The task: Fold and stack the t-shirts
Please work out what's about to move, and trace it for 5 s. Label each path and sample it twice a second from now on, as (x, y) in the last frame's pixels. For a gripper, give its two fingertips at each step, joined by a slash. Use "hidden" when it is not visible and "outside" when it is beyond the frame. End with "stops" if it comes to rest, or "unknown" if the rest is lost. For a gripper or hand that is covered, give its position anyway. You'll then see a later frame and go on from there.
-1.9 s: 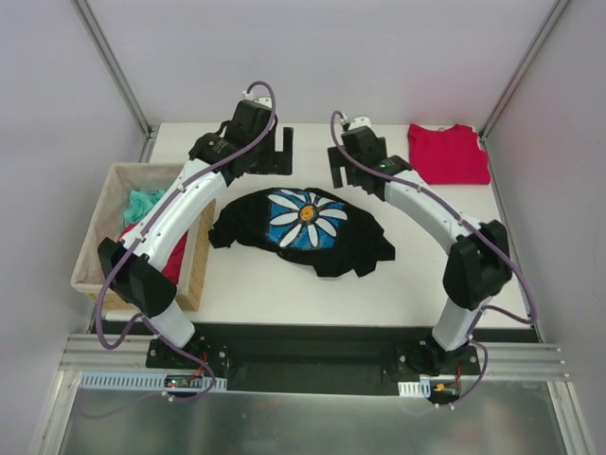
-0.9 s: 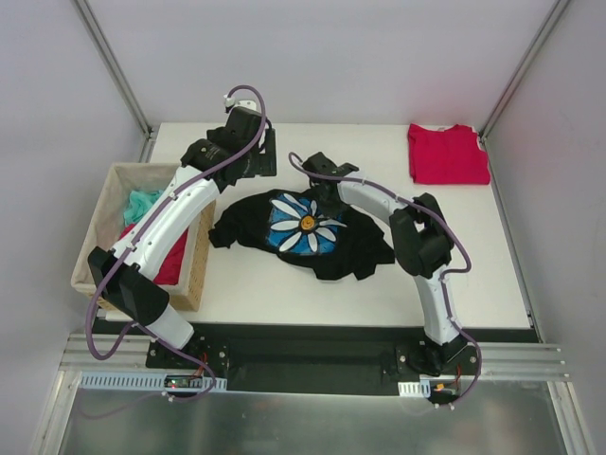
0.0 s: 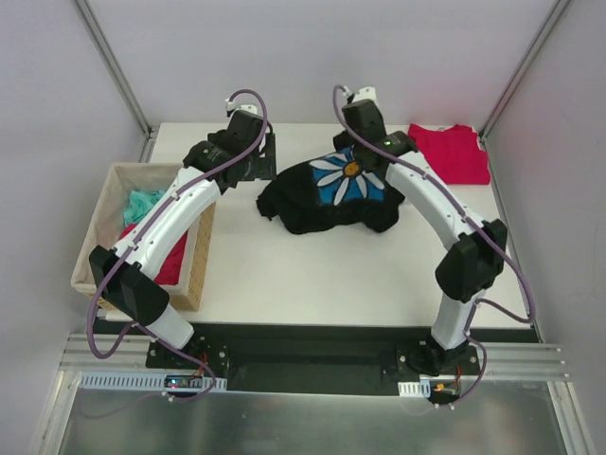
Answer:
black t-shirt with daisy print: (333, 190) (376, 177) (294, 197) (359, 187) (373, 189) (372, 195) (371, 200) stops
robot's left gripper: (227, 169)/(265, 170) (227, 171)/(265, 172) (224, 177)/(261, 177) (224, 176)/(262, 176) (230, 175)/(268, 177) (264, 167)/(293, 171) (279, 191)/(303, 195) (284, 213)/(305, 219) (284, 208)/(301, 212) (285, 212)/(304, 218) (297, 208)/(316, 214)
robot's right gripper: (378, 145)/(378, 145) (387, 100)/(388, 100) (313, 94)/(313, 93) (396, 138)/(398, 138) (348, 192)/(376, 174) (381, 164)/(417, 155) (389, 153)/(428, 147) (388, 157)/(427, 150) stops

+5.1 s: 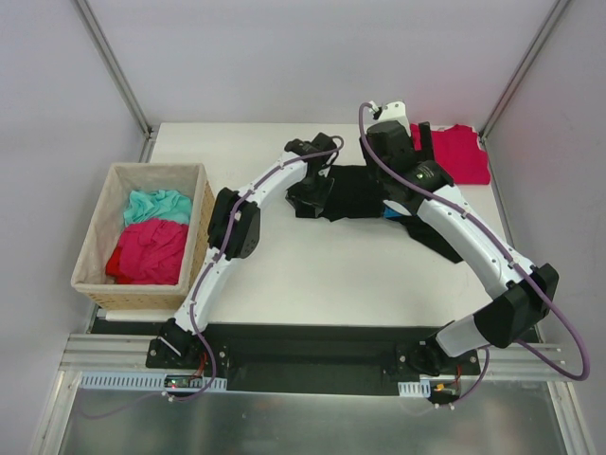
black t-shirt with daisy print: (371, 200) (370, 201) (353, 200) (332, 199) (311, 197) (293, 206) (309, 214) (327, 227) (341, 241) stops
robot's left gripper: (298, 208)/(316, 214) (292, 212)/(308, 216) (301, 215)/(302, 215) (295, 190)/(296, 190) (273, 140)/(275, 140) (269, 129)/(271, 129) (331, 118)/(333, 119) (369, 127)/(377, 132) (331, 200)/(359, 212) (248, 182)/(285, 187) (237, 215)/(264, 218)
robot's right gripper: (385, 159)/(424, 152) (383, 162)/(421, 154) (383, 162)/(421, 154) (379, 167)/(416, 159) (370, 180)/(404, 170) (369, 180)/(403, 171) (376, 176)/(412, 169) (418, 160)/(458, 165) (415, 159)/(456, 164) (371, 178)/(405, 170) (371, 179)/(406, 171)

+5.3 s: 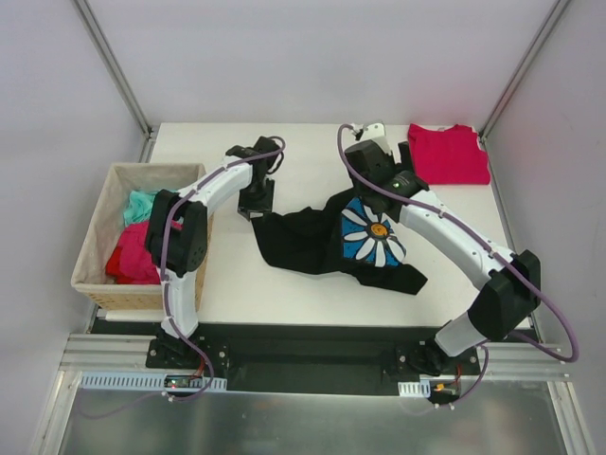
black t-shirt with daisy print: (341, 241) (341, 241) (341, 241) (341, 241) (340, 241) (335, 236) (313, 209) (281, 213) (279, 222) stops
robot's left gripper: (250, 219)/(263, 220) (245, 223)/(259, 224) (248, 225)/(261, 226) (251, 221)/(263, 222) (252, 222)/(261, 222) (254, 222)/(255, 222) (249, 147)/(251, 147) (225, 138)/(226, 137) (236, 143)/(237, 143) (233, 147)/(235, 147) (234, 152)/(236, 151)
robot's right gripper: (372, 179)/(407, 171) (373, 179)/(408, 171) (373, 179)/(408, 171) (374, 177)/(411, 170) (376, 177)/(413, 170) (376, 177)/(413, 170) (364, 193)/(397, 184) (359, 194)/(392, 185) (298, 232)/(327, 211) (308, 277)/(330, 258) (299, 281)/(315, 264)

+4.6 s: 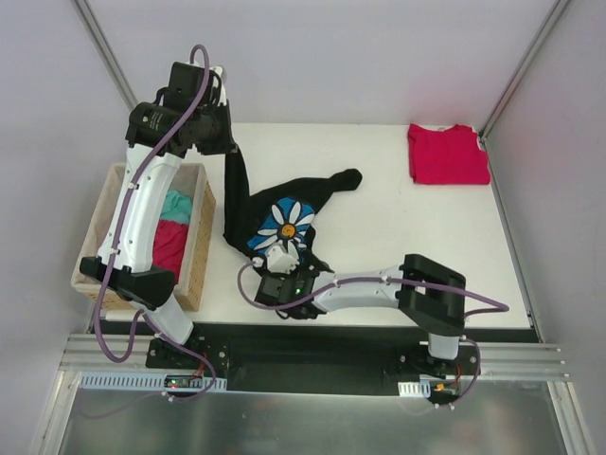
black t-shirt with daisy print: (280, 224) (280, 224) (280, 224) (280, 224) (280, 224) (279, 225) (279, 225) (279, 225) (279, 224) (279, 221) (284, 206)
robot's left gripper: (233, 148)/(235, 148) (234, 151)/(236, 151) (235, 153)/(236, 153) (236, 157)/(238, 157) (238, 162)/(239, 162) stops
robot's right gripper: (306, 282)/(325, 263) (300, 280)/(315, 263) (287, 269)/(312, 248) (296, 302)/(318, 277) (304, 310)/(321, 293) (286, 300)/(302, 283) (295, 295)/(312, 280) (295, 301)/(310, 287) (294, 297)/(301, 291) (301, 292)/(301, 291) (311, 150)/(312, 150)

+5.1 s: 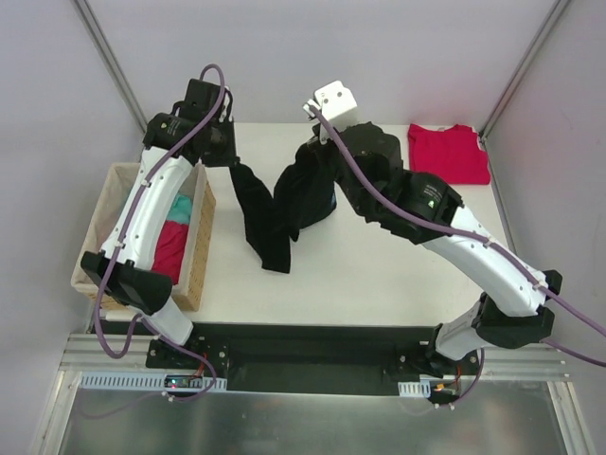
black t-shirt with daisy print: (286, 201) (283, 212) (280, 223) (282, 238) (286, 257) (295, 266) (334, 221) (372, 176) (394, 147) (401, 161) (408, 175)
robot's left gripper: (232, 162)/(234, 162) (147, 132)/(149, 131) (84, 162)/(86, 162) (87, 170)/(89, 170) (68, 194)/(70, 195) (70, 186)/(72, 187) (107, 101)/(110, 102) (223, 114)/(224, 114) (216, 106)/(218, 106) (213, 112)/(215, 112) (227, 112)/(228, 113)
robot's right gripper: (325, 137)/(326, 137) (407, 107)/(408, 106) (511, 82)/(513, 82) (475, 95)/(476, 94) (420, 136)/(422, 136) (459, 159)/(461, 158) (558, 85)/(559, 85) (565, 52)/(565, 52) (519, 11)/(518, 12) (506, 3)/(505, 4) outside

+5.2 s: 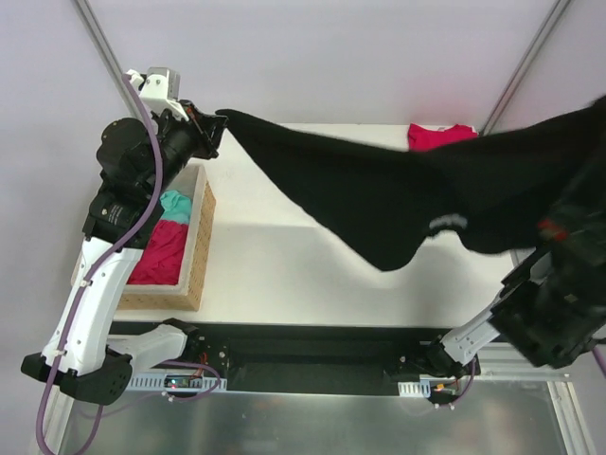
black t-shirt with daisy print: (412, 182) (382, 206) (352, 230) (323, 253) (324, 243) (326, 231) (336, 201) (328, 198) (306, 225) (311, 224) (315, 222)
robot's left gripper: (222, 115)/(223, 115) (217, 127)/(219, 127) (223, 130)/(224, 130) (232, 140)/(233, 140) (234, 156)/(235, 156) (231, 156)/(232, 156) (191, 104)/(193, 104) (153, 101)/(155, 101) (213, 119)/(214, 119) (219, 140)/(235, 137) (213, 146)/(243, 137)
robot's right gripper: outside (404, 177)/(405, 175) (427, 199)/(428, 198) (453, 207)/(453, 207) (399, 220)/(400, 219) (443, 138)/(443, 138) (511, 79)/(512, 79) (552, 83)/(554, 83) (440, 100)/(440, 100) (411, 123)/(427, 119) (374, 129)/(408, 119)

